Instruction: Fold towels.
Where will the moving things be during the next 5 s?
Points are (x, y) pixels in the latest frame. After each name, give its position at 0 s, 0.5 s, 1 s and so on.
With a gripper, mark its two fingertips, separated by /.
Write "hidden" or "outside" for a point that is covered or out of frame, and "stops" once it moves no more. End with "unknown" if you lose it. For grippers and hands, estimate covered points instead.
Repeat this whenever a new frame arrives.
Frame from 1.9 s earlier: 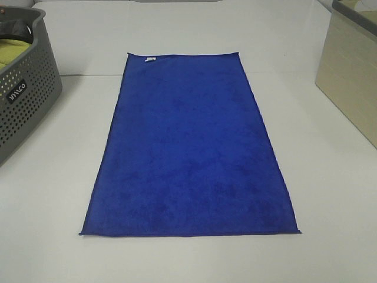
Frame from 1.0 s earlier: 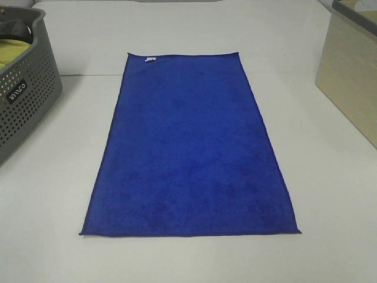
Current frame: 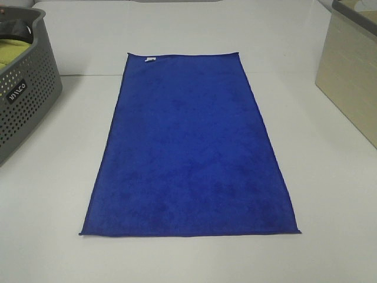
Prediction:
left gripper: outside outside outside outside outside outside (58, 171)/(30, 189) (85, 181)/(59, 199) (98, 191)/(75, 205) (110, 201)/(92, 211) (108, 216)/(94, 225)
right gripper: outside outside outside outside outside outside (345, 181)/(371, 190) (308, 195)/(349, 203) (294, 203)/(326, 210) (279, 211)/(302, 216) (277, 226)/(292, 231)

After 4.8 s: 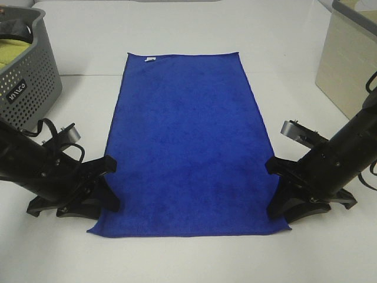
blue towel: (187, 153) (184, 170) (181, 181) (182, 150) (184, 126) (181, 112) (177, 108) (177, 112) stops
left gripper: (118, 206)/(101, 215) (93, 232)/(83, 240) (73, 246)/(69, 253) (91, 180)/(87, 186) (118, 101)/(115, 105) (125, 70)/(121, 73) (119, 68)/(110, 73) (128, 72)/(102, 79) (127, 90)/(91, 99) (122, 112)/(87, 125) (125, 118)/(90, 131)
right gripper: (270, 215)/(287, 220) (287, 243)/(298, 248) (300, 257)/(305, 262) (286, 174)/(289, 179) (262, 87)/(265, 91) (245, 65)/(249, 68) (236, 71)/(244, 75) (230, 71)/(251, 77) (237, 77)/(265, 84) (244, 95)/(273, 102) (243, 112)/(270, 119)

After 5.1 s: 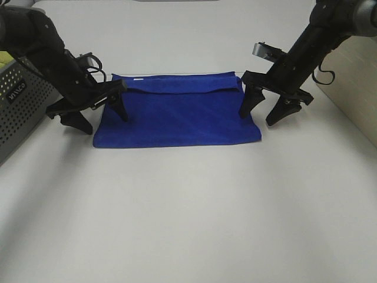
blue towel: (177, 112) (178, 118) (180, 123) (181, 143) (181, 130) (180, 127) (178, 124) (176, 122) (176, 122) (168, 121) (157, 108)
left gripper: (126, 120)/(91, 133) (123, 132)/(101, 140) (120, 144)/(111, 146) (110, 166)/(106, 167) (110, 130)/(107, 131) (115, 121)/(100, 125) (121, 113)/(93, 118) (126, 107)/(89, 115) (125, 116)/(97, 123) (112, 118)/(107, 118) (121, 67)/(114, 66)
right gripper: (242, 116)/(269, 124) (247, 127)/(264, 131) (251, 139)/(259, 139) (265, 164)/(270, 164) (264, 129)/(268, 130) (256, 120)/(269, 123) (249, 111)/(270, 117) (243, 104)/(271, 111) stops

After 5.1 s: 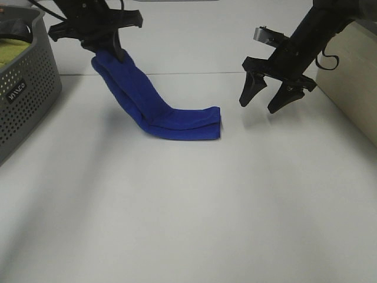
blue towel: (156, 106) (174, 117) (185, 116) (186, 116) (186, 117) (190, 118) (196, 116) stops
left gripper: (123, 60)/(115, 59) (172, 87)/(165, 88) (218, 77)/(190, 93) (183, 40)/(155, 56) (148, 4)/(119, 18) (148, 5)/(119, 21) (148, 9)/(118, 24) (117, 8)/(82, 14) outside outside outside
right gripper: (243, 105)/(271, 112) (242, 105)/(270, 112) (242, 105)/(270, 112) (198, 84)/(225, 97) (154, 64)/(180, 82) (178, 89)/(199, 109) (193, 84)/(213, 105) (230, 35)/(259, 49) (290, 34)/(330, 42) (362, 149)/(374, 159) outside

